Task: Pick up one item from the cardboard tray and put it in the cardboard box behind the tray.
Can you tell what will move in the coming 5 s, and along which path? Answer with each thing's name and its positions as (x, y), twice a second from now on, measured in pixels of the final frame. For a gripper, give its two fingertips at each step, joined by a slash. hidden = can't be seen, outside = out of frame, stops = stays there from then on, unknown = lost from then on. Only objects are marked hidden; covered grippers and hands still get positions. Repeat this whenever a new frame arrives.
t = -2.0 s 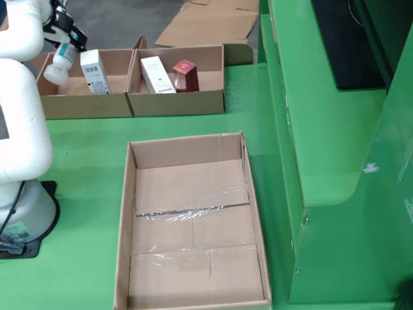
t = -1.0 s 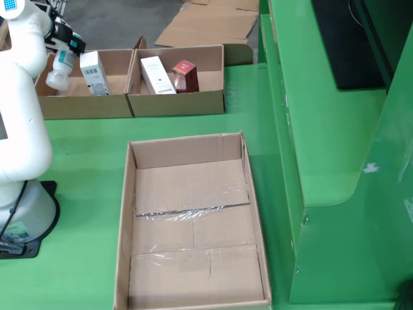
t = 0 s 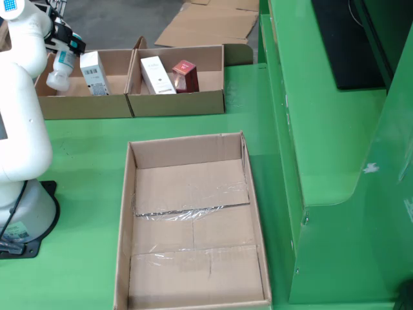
white bottle with teal label: (65, 62) (73, 62) (75, 63) (73, 65) (75, 65) (74, 65) (79, 64) (91, 66) (102, 73) stops
white carton with barcode: (95, 77) (99, 77) (102, 79) (106, 80) (108, 81) (106, 81) (101, 79) (97, 80) (101, 82) stops
robot's right gripper: (68, 66)/(92, 73) (59, 63)/(96, 72) (59, 65)/(99, 76) (60, 66)/(100, 76) (61, 66)/(100, 76) (68, 69)/(98, 77) (73, 69)/(91, 74) (77, 74)/(92, 78) (76, 81)/(90, 85) (69, 67)/(84, 70) (67, 64)/(82, 67)

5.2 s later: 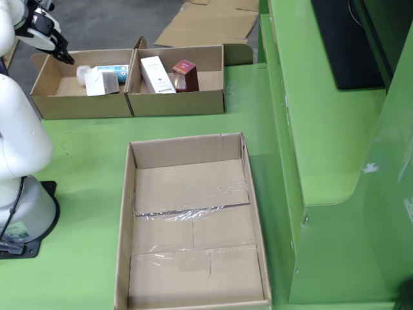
robot's right gripper: (67, 61)/(82, 64) (59, 46)/(73, 50) (68, 71)/(81, 76) (80, 107)/(91, 112) (75, 126)/(88, 134) (68, 114)/(83, 125) (74, 93)/(91, 104) (86, 92)/(103, 102) (99, 104)/(117, 114) (110, 118)/(126, 130) (116, 137)/(129, 154)

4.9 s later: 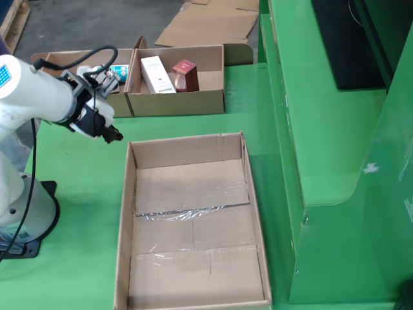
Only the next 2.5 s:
robot's right gripper: (115, 133)/(129, 148) (117, 155)/(127, 174) (116, 164)/(123, 185) (114, 162)/(123, 187) (107, 152)/(122, 195) (101, 146)/(120, 200)

